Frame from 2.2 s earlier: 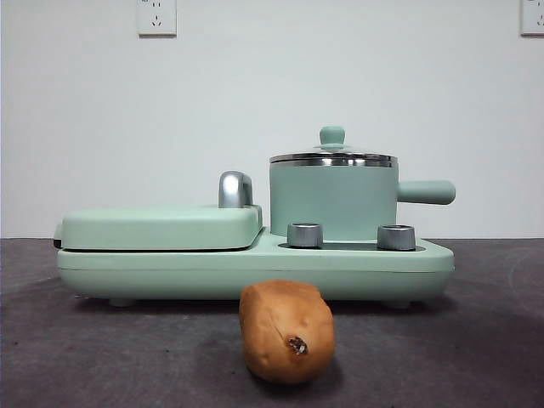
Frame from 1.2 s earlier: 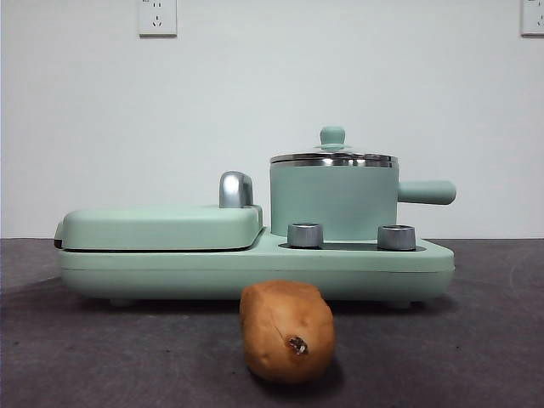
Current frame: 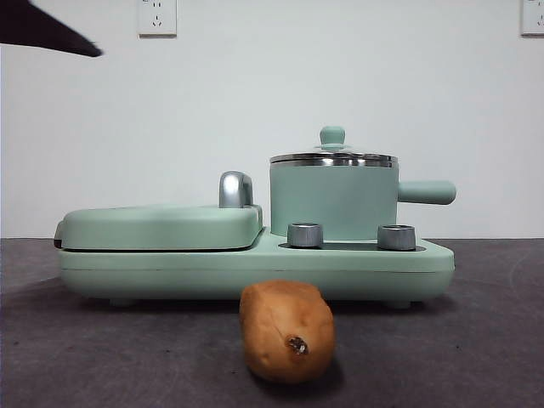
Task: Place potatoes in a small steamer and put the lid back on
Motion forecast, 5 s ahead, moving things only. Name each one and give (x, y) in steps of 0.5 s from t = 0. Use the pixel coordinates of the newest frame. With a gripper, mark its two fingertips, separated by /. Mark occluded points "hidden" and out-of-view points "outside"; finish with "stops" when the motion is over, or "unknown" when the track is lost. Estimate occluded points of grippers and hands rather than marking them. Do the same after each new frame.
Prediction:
brown potato: (286, 331) (286, 331) (286, 331) (286, 331) (286, 331) (286, 331) (286, 331) (287, 331) (285, 308) (274, 212) (310, 88)
glass lid with green knob: (333, 150) (333, 150) (333, 150) (334, 150) (335, 150) (306, 93) (216, 26) (170, 17) (160, 18) stops
left gripper: (103, 54)/(140, 0) (209, 62)/(263, 7) (290, 103)/(346, 79) (313, 126)/(357, 115) (324, 144)/(351, 143) (294, 80)/(322, 76) (216, 12)/(246, 9) outside outside outside outside
right gripper: outside outside outside outside outside outside (322, 148)/(424, 202) (235, 299)/(356, 327) (221, 320)/(326, 329) (234, 238)/(313, 220) (282, 103)/(338, 101)

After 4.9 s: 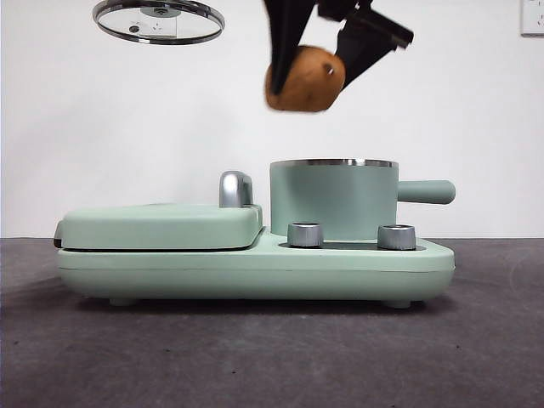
brown potato: (305, 79) (327, 124) (331, 162) hidden hidden hidden hidden hidden hidden hidden hidden
glass lid with green knob: (159, 19) (159, 19) (159, 19) (163, 20) (187, 20) (243, 54) (310, 112) (344, 139) (335, 143) (333, 149) (333, 150)
left gripper: outside outside outside outside outside outside (302, 103)/(329, 101) (332, 127)/(360, 126) (324, 133)/(351, 133) (321, 143)/(348, 142) (313, 136)/(349, 132)
right gripper: (275, 94)/(335, 94) (307, 136)/(352, 130) (304, 174)/(352, 172) (315, 139)/(375, 146) (366, 42)/(431, 56) outside outside outside outside outside outside

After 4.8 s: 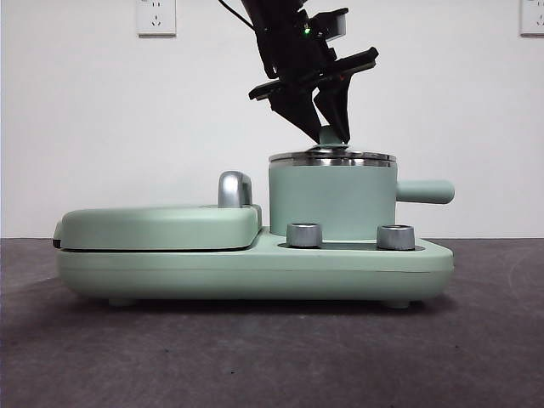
left gripper: (320, 144)/(348, 143) (301, 122)/(351, 112) (289, 108)/(354, 93) outside outside outside outside outside outside outside outside

